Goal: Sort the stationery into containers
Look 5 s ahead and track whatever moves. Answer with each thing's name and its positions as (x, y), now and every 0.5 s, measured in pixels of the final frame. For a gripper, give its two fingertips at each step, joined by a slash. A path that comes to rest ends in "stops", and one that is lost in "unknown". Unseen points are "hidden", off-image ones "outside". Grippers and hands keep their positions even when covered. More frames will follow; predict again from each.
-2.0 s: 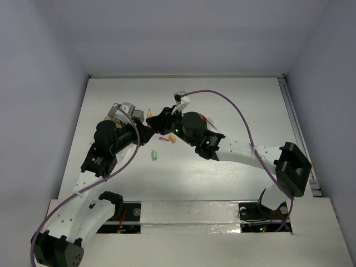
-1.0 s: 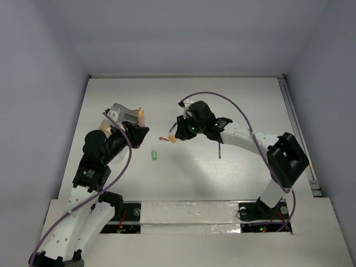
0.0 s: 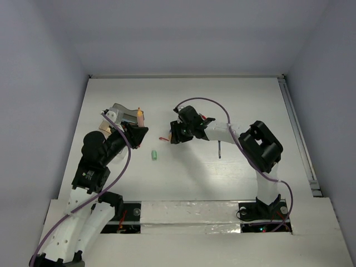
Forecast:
orange highlighter cap: (172, 138) (173, 137) hidden (184, 145) hidden (184, 145) (184, 142) stops
robot's right gripper: (171, 142)/(177, 141) (171, 139)/(174, 138) (180, 146)/(182, 144) (183, 147)/(191, 140) (177, 159)/(185, 155) (177, 154)/(186, 150) (178, 143)/(188, 140) (178, 141)/(187, 138) (180, 142)/(187, 140) (180, 142)/(185, 141) (182, 138)/(183, 138)

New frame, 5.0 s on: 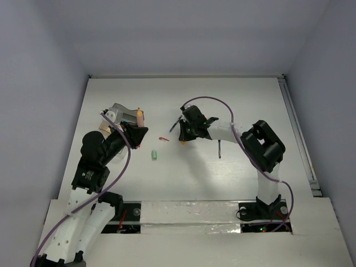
orange highlighter body: (141, 120) (146, 120) (156, 125) stops
orange highlighter cap: (183, 140) (185, 135) (167, 105) (162, 107) (157, 108) (156, 110) (156, 114) (159, 118) (156, 116) (154, 117) (157, 117)
robot's left gripper: (144, 126)/(147, 127) (150, 127)/(152, 128) (162, 134)/(163, 135) (165, 138)/(165, 140) (166, 136)/(167, 138) (166, 133)/(166, 135) (164, 133)/(165, 135) (166, 137)/(166, 139) stops
robot's right gripper: (182, 138)/(183, 138) (182, 132)/(183, 131) (168, 100)/(168, 99) (164, 98)/(163, 97) (158, 103)/(157, 102) (155, 106)/(155, 106) (155, 111)/(154, 110) (162, 117)/(161, 116) (160, 132)/(158, 122) (163, 128)/(162, 112) (150, 114)/(151, 101)

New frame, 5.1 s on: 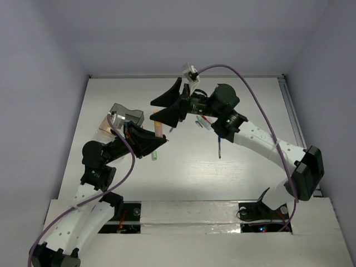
orange highlighter body: (158, 126) (159, 125) (164, 127) (166, 129) (168, 130) (160, 127) (147, 118) (138, 105) (136, 106) (133, 111) (131, 115)
orange highlighter cap: (157, 117) (158, 116) (164, 118) (167, 121) (170, 121) (161, 118) (148, 109) (139, 97) (135, 98) (130, 104) (125, 110)
robot's left gripper: (166, 136)/(166, 138) (166, 135)/(167, 137) (169, 137)/(170, 138) (172, 138)/(172, 140) (172, 141)/(172, 142) (168, 134)/(170, 136) (144, 130)/(160, 137) (121, 127)/(141, 130) stops
robot's right gripper: (149, 114)/(150, 102) (149, 113)/(149, 110) (156, 117)/(156, 115) (157, 119)/(157, 116) (161, 122)/(161, 119) (157, 114)/(157, 112) (144, 102)/(146, 102) (134, 90)/(135, 90) (131, 93)/(133, 92) (126, 102)/(128, 101) (120, 103)/(128, 97)

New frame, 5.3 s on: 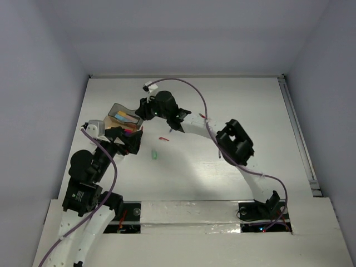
green highlighter body: hidden hidden (204, 122) (204, 122) (204, 122) (204, 123) (199, 121) (186, 115) (168, 115) (152, 122) (142, 125)
robot's left gripper: (121, 126)/(142, 130) (125, 127)/(145, 131) (126, 128)/(146, 132) (127, 128)/(146, 132) (127, 128)/(146, 132) (127, 128)/(146, 132) (127, 128)/(146, 132) (132, 129)/(151, 134) (144, 133)/(157, 137) (142, 131)/(152, 134) (144, 132)/(150, 133)
robot's right gripper: (135, 112)/(138, 110) (163, 129)/(168, 126) (207, 112)/(211, 111) (202, 116)/(207, 114) (200, 119)/(205, 117) (199, 121)/(203, 119) (198, 121)/(202, 119) (197, 115)/(200, 114) (149, 117)/(152, 115) (143, 121)/(145, 119) (140, 122)/(143, 120)

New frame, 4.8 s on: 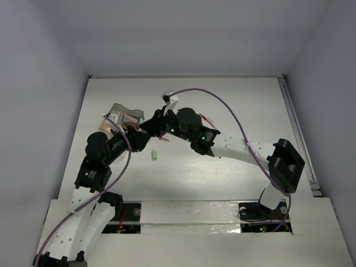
green highlighter body: (143, 126) (142, 125) (141, 125) (138, 125) (137, 126) (137, 126) (142, 126) (149, 127) (156, 130) stops
green highlighter cap: (154, 155) (154, 155) (154, 155) (154, 155) (154, 155) (154, 154) (155, 142) (158, 124) (162, 105) (156, 111) (151, 117)
robot's left gripper: (143, 132)/(150, 133) (146, 133)/(148, 133) (144, 133)/(146, 133) (142, 132)/(144, 133) (142, 133)/(144, 133) (142, 133)/(144, 133) (143, 133)/(145, 134) (156, 135)/(158, 137) (162, 139)/(162, 141) stops
robot's right gripper: (141, 123)/(143, 122) (140, 121)/(142, 120) (145, 121)/(154, 115) (162, 140)/(167, 137) (155, 159)/(163, 156) (150, 156)/(156, 154) (152, 155)/(153, 154) (161, 113)/(162, 113) (161, 101)/(162, 100) (155, 109)/(154, 108) (151, 113)/(150, 111)

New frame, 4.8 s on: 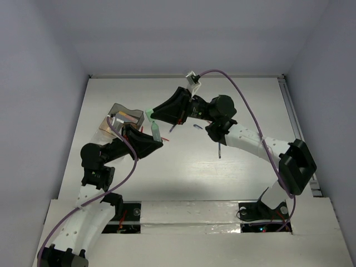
green highlighter body: (156, 131) (155, 130) (156, 131) (159, 131) (159, 133) (159, 134) (159, 135) (155, 132) (153, 114) (138, 104) (132, 110)
green highlighter cap: (150, 115) (151, 120) (155, 121) (159, 122) (158, 123) (157, 124) (156, 125) (152, 123) (149, 103) (132, 94) (127, 102)
robot's left gripper: (162, 140)/(162, 141) (161, 138)/(162, 140) (162, 139)/(162, 141) (163, 139)/(163, 141) (164, 139)/(164, 141) (165, 143)/(166, 145) (164, 143)/(165, 145) (162, 140)/(163, 141) (148, 132)/(160, 143) (135, 129)/(152, 140) (132, 126)/(150, 136)
robot's right gripper: (150, 113)/(150, 111) (151, 118)/(150, 117) (155, 122)/(154, 120) (159, 122)/(159, 121) (160, 122)/(160, 121) (160, 128)/(160, 127) (155, 128)/(156, 125) (149, 136)/(150, 134) (145, 119)/(146, 118) (133, 105)/(134, 104) (127, 112)/(129, 111)

